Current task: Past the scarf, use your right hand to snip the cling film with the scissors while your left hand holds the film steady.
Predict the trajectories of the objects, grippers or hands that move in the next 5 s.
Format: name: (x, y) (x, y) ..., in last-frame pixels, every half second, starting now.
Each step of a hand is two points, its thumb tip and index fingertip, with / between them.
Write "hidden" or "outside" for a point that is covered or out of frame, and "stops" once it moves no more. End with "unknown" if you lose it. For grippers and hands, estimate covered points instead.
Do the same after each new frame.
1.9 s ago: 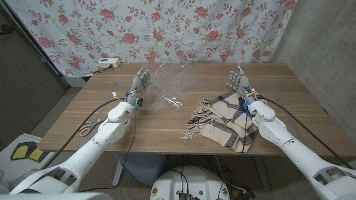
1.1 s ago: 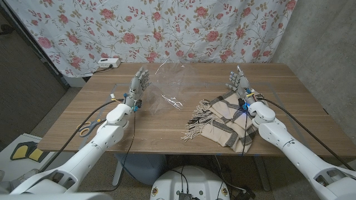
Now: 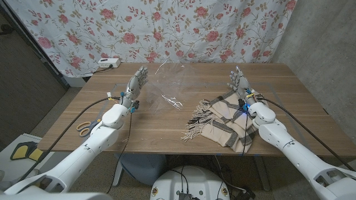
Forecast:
left robot hand: (143, 67)/(147, 68) (142, 67)/(144, 68) (143, 68)/(143, 67) (145, 70)/(143, 67) (144, 72)/(140, 68) (142, 74)/(136, 68) (140, 76)/(134, 69) (139, 80)/(131, 71) (137, 84)/(128, 74) (134, 88)/(124, 78) (131, 92)/(119, 80)

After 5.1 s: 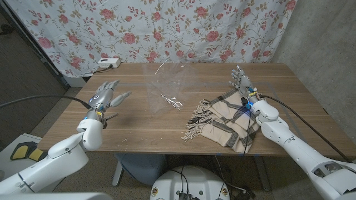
left robot hand: (131, 92)/(118, 81) (128, 96)/(116, 83) (125, 98)/(112, 85) (122, 100)/(108, 86) (120, 101)/(107, 88) (119, 103)/(104, 90) (118, 103)/(103, 91) (116, 105)/(103, 92) (115, 106)/(102, 93) (114, 108)/(102, 92) (113, 109)/(101, 93)

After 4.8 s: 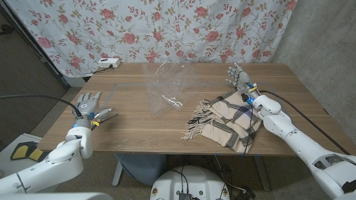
left robot hand: (114, 108)/(101, 92) (113, 110)/(101, 93) (112, 112)/(102, 95) (111, 114)/(102, 95) (110, 116)/(102, 97) (109, 117)/(102, 99) (108, 119)/(102, 100) (107, 121)/(102, 102) (107, 122)/(102, 104) (106, 123)/(102, 105) (105, 124)/(102, 106)

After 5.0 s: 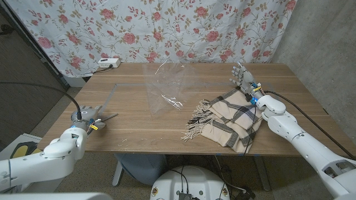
robot's left hand: (99, 120) (98, 119) (98, 121) (97, 122) (98, 124) (99, 125) (98, 126) (98, 127) (100, 128) stops

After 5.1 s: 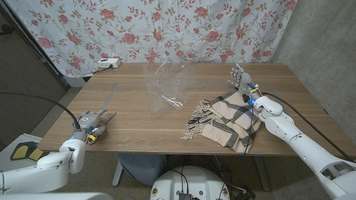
grey and yellow scissors: (98, 128) (98, 126) (100, 119) (104, 112) (107, 105) (114, 98) (122, 92) (129, 85) (135, 80) (140, 75) (146, 71)
left robot hand: (104, 126)/(107, 110) (105, 125)/(108, 109) (106, 117)/(108, 101) (109, 110)/(109, 92) (113, 104)/(110, 84) (119, 96)/(115, 77) (126, 89)/(119, 70) (132, 83)/(125, 64) (137, 78)/(130, 59) (142, 72)/(135, 54) (147, 68)/(140, 50)
right robot hand: (237, 64)/(232, 69) (237, 64)/(232, 69) (239, 64)/(234, 68) (240, 63)/(235, 67) (242, 62)/(236, 66) (243, 62)/(237, 65) (244, 61)/(238, 64) (245, 61)/(239, 64) (246, 61)/(240, 65) (246, 62)/(240, 66) (244, 63)/(238, 65)

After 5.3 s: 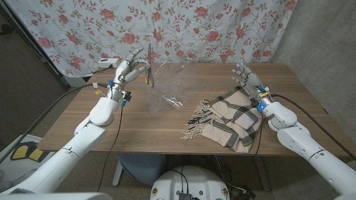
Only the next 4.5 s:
grey and yellow scissors: (149, 69) (154, 66) (157, 63) (161, 62) (164, 60) (167, 60) (170, 60) (172, 60) stops
left robot hand: (150, 66)/(143, 48) (154, 63)/(147, 47) (157, 60)/(151, 45) (161, 58)/(155, 43) (164, 56)/(159, 41) (167, 54)/(163, 42) (171, 55)/(167, 43) (172, 55)/(169, 44) stops
right robot hand: (242, 63)/(237, 65) (239, 63)/(235, 63) (234, 64)/(229, 63) (230, 66)/(224, 66) (225, 68)/(218, 69) (220, 70)/(213, 71) (216, 72)/(209, 73) (213, 73)/(206, 74) (210, 74)/(203, 74) (208, 75)/(201, 74)

